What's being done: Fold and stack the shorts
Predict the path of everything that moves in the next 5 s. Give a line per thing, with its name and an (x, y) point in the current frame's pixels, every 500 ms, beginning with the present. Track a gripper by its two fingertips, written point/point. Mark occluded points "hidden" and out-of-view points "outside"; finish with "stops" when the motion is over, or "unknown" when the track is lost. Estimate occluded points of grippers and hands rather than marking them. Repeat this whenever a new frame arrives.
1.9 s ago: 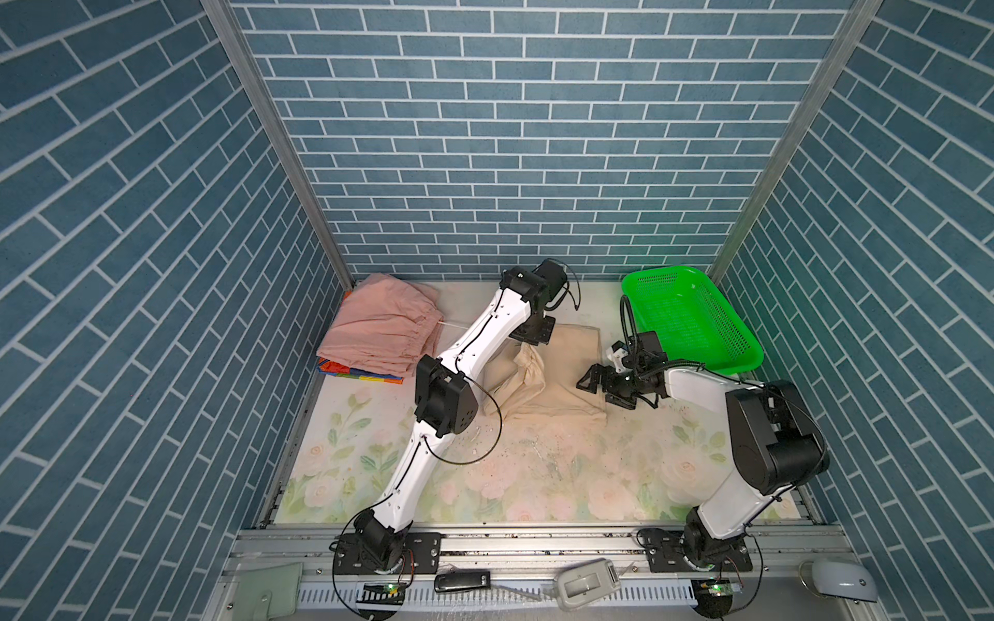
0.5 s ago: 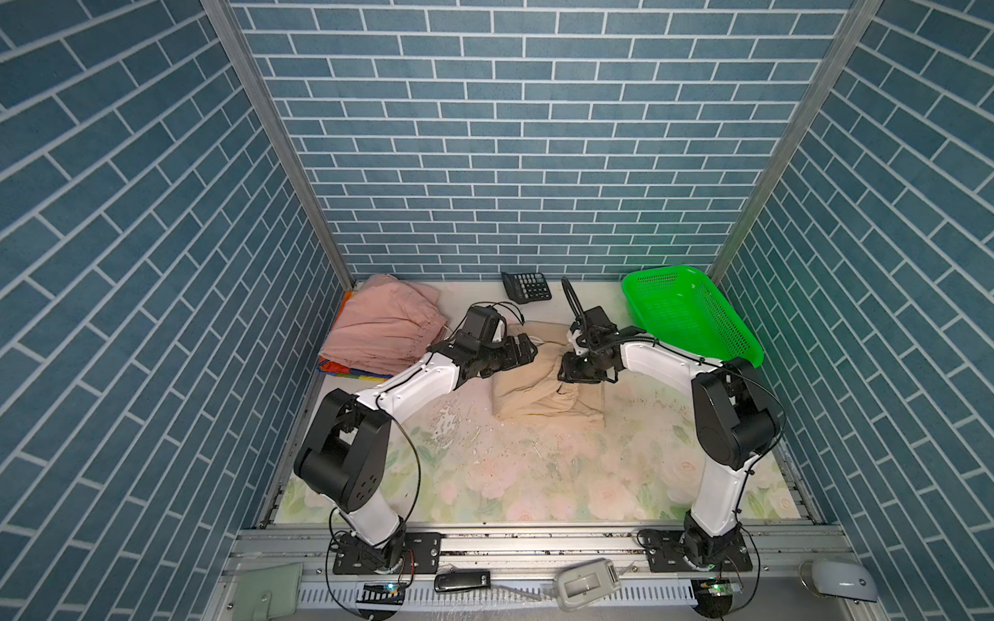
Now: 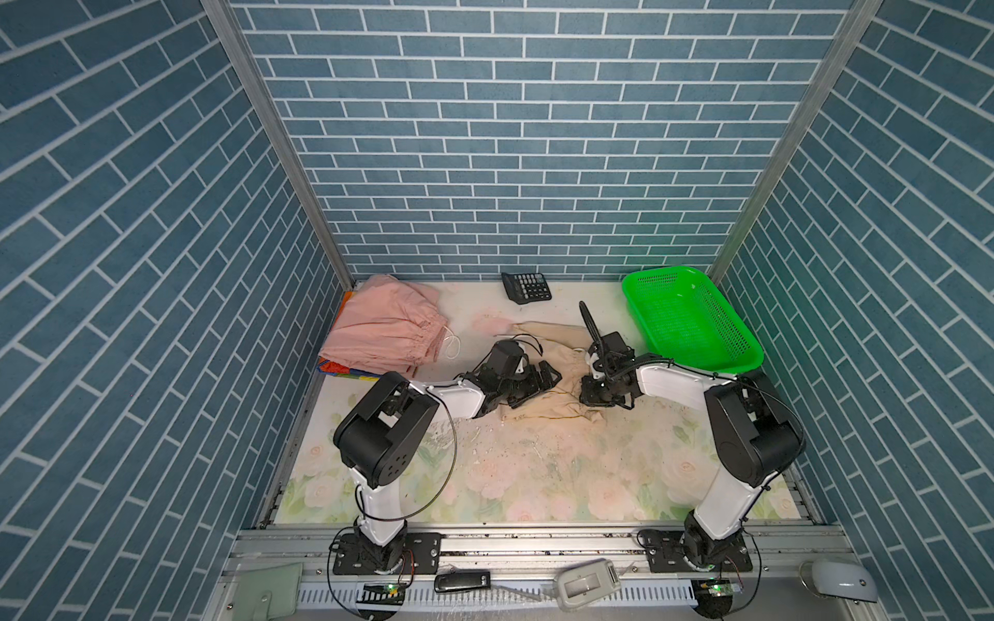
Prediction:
beige shorts: (553, 373) (554, 374) (555, 373) (556, 373) (556, 373) (555, 373) (521, 366) (471, 346) (429, 330) (407, 327) (390, 326)
robot's left gripper: (534, 391)/(560, 376) (531, 371)/(558, 358) (509, 346)/(533, 329) (507, 360)/(535, 349) (512, 380)/(542, 377) (520, 382)/(532, 381) (490, 357)/(491, 358) (440, 320)/(441, 321) (399, 299)/(400, 300) (361, 295)/(363, 295) (343, 317)/(353, 317)
robot's right gripper: (582, 400)/(590, 400) (581, 370)/(604, 372) (540, 359)/(566, 366) (556, 345)/(582, 351) (579, 359)/(606, 367) (583, 363)/(611, 371) (582, 368)/(609, 376) (543, 369)/(569, 372) (517, 353)/(542, 355) (508, 349)/(532, 351) (509, 352)/(533, 355)

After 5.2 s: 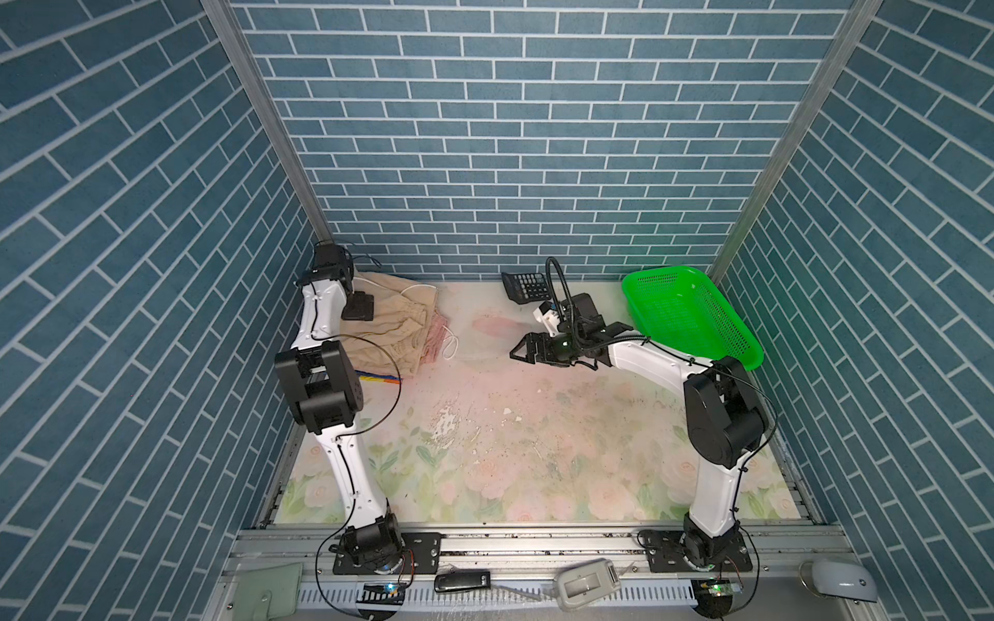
robot's left gripper: (327, 314)/(365, 314) (346, 262)/(387, 259) (361, 307)/(390, 295) (338, 299)/(371, 285) (337, 337)/(366, 319) (342, 288)/(379, 277) (359, 376)/(399, 365) (377, 374)/(414, 368) (394, 365)/(430, 367) stops
robot's right gripper: (510, 356)/(535, 359) (524, 351)/(552, 352) (527, 364)/(555, 365) (556, 349)/(586, 353) (583, 349)/(614, 355) (649, 342)/(691, 350) (688, 381)/(731, 391) (671, 380)/(713, 387) (664, 369)/(704, 375) stops

